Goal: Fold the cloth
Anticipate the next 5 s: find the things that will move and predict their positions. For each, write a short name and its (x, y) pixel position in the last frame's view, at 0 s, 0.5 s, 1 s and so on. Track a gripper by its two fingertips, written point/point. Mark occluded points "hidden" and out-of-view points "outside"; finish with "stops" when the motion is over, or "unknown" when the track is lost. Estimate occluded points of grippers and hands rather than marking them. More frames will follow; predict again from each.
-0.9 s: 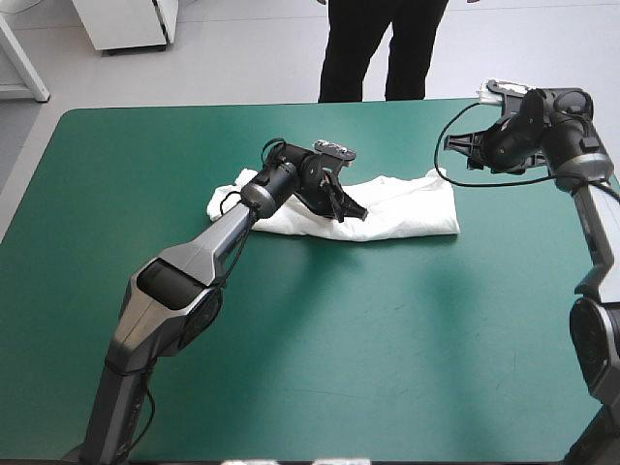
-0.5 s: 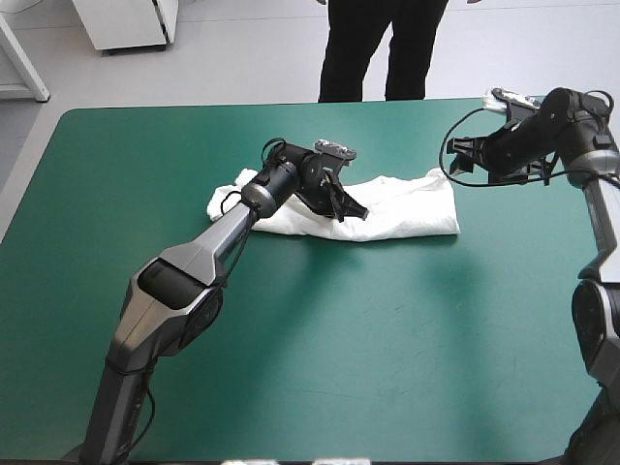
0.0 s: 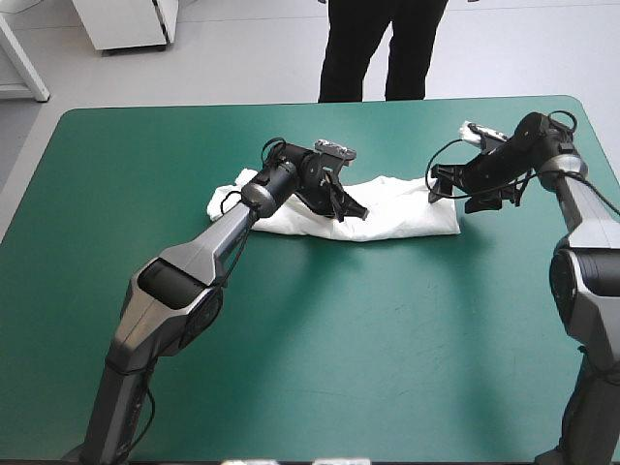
white cloth: (336, 206) (333, 206) (330, 203) (327, 199) (325, 197) (322, 195) (302, 195) (280, 200) (273, 202) stops
left gripper: (332, 208)/(336, 210) (332, 208)/(336, 210) (333, 208)/(336, 210) (333, 208)/(337, 210) (324, 203)/(328, 205) (287, 210)/(291, 212) (222, 250)/(225, 252) (190, 281)/(194, 283) (190, 289)/(194, 291) (195, 289)/(198, 291) (196, 287)/(200, 289)
right gripper: (431, 201)/(467, 210) (423, 206)/(438, 210) (411, 196)/(419, 198) (398, 179)/(404, 181) (393, 171)/(398, 172) (388, 166)/(393, 168) (340, 168)/(345, 170) (275, 186)/(279, 187) (253, 201)/(264, 203) (265, 206)/(283, 208) (286, 208)/(303, 209)

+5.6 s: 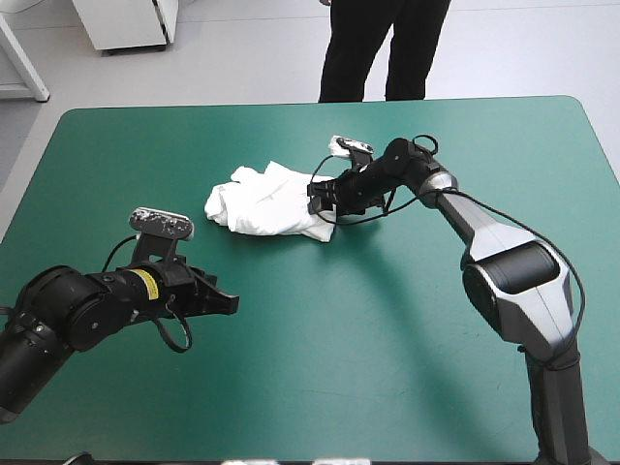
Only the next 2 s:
white cloth: (272, 202) (290, 206) (390, 228) (494, 262) (529, 277)
right gripper: (311, 210)/(328, 211) (337, 214)/(343, 215) (438, 244)/(442, 246) (543, 287)/(547, 290) (577, 306)/(581, 309)

